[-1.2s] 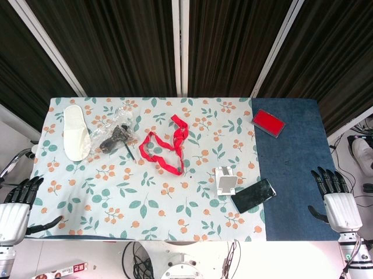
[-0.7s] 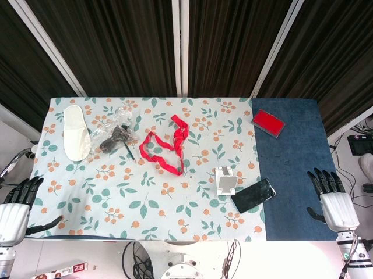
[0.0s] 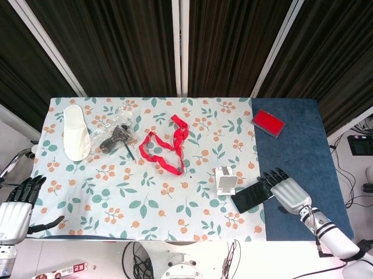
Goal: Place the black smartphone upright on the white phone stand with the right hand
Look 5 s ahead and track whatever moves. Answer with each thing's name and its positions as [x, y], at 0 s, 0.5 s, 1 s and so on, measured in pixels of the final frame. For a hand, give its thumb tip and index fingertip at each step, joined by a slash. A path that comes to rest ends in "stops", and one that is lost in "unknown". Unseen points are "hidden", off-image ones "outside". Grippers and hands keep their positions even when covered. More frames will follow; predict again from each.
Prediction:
black smartphone: [254, 196] [254, 196] [254, 196] [254, 196] [254, 196] [254, 196] [252, 195] [250, 197] [242, 190] [235, 180] [230, 174]
left robot hand: [64, 217]/[45, 177] [65, 218]/[48, 179] [66, 219]/[50, 180] [70, 220]/[55, 181] [70, 221]/[55, 181] [70, 221]/[56, 181] [70, 221]/[55, 182] [69, 221]/[54, 182] [69, 221]/[54, 182] [67, 221]/[52, 182] [65, 221]/[50, 183]
right robot hand: [278, 208]/[258, 178] [269, 206]/[248, 178] [265, 206]/[245, 180] [265, 205]/[248, 183] [265, 204]/[248, 183] [264, 203]/[248, 183] [263, 202]/[248, 182] [262, 203]/[247, 183] [252, 198]/[235, 181] [244, 184]/[223, 172] [242, 169]/[216, 163]

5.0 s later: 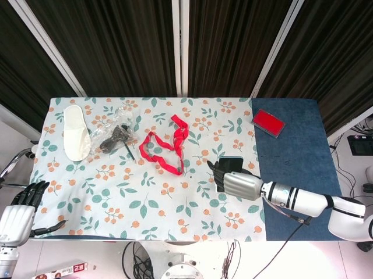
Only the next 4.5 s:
right robot hand: [242, 169]/[216, 163] [242, 166]/[217, 158] [241, 168]/[216, 163] [241, 171]/[216, 166] [240, 171]/[216, 166] [240, 171]/[216, 165] [240, 171]/[213, 166] [241, 171]/[210, 166] [257, 167]/[232, 155] [279, 161]/[263, 139]

